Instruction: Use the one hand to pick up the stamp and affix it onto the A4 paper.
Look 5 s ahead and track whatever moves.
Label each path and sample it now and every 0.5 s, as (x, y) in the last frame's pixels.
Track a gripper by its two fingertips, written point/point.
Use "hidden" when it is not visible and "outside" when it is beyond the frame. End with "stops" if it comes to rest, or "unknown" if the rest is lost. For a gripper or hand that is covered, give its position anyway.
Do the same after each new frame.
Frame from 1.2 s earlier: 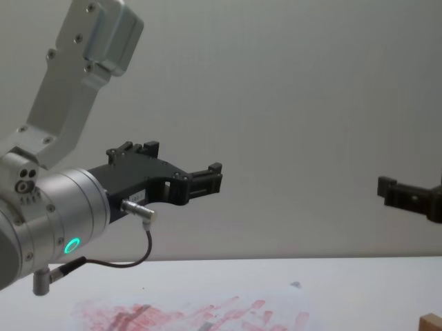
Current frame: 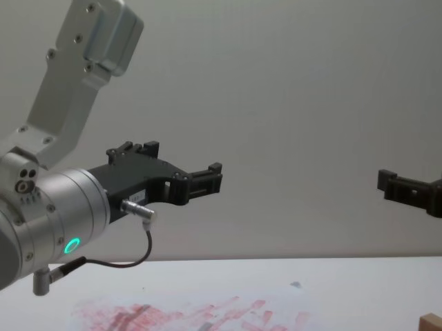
wooden stamp: (434, 326) (434, 326) (434, 326) (434, 326) (434, 326) (434, 326) (434, 326) (433, 326) (430, 326) (412, 313) (370, 280)
right gripper: (383, 177)/(441, 170) (385, 180)/(441, 173) (399, 202)/(441, 194) (436, 254)/(441, 243) (429, 289)/(441, 277) (414, 320)/(441, 306) outside outside outside outside (361, 275)/(383, 267)

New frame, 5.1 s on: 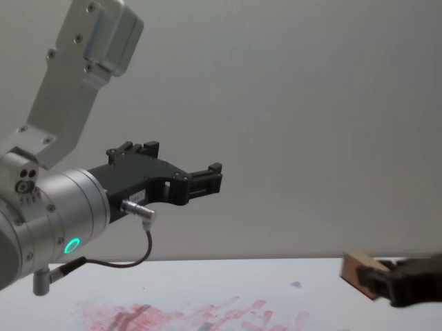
wooden stamp: (365, 276) (300, 270) (253, 292) (233, 321) (231, 328) (246, 302) (294, 288) (358, 292) (422, 297) (417, 305) (417, 315)
right gripper: (361, 275)/(383, 267) (299, 270)/(319, 260) (253, 292)/(272, 283) (236, 322)/(254, 318) (234, 330)/(252, 328) (246, 303)/(264, 296) (292, 288)/(311, 278) (355, 292)/(375, 284) (419, 297)/(439, 290) (414, 305)/(435, 297) (414, 318)/(435, 310)

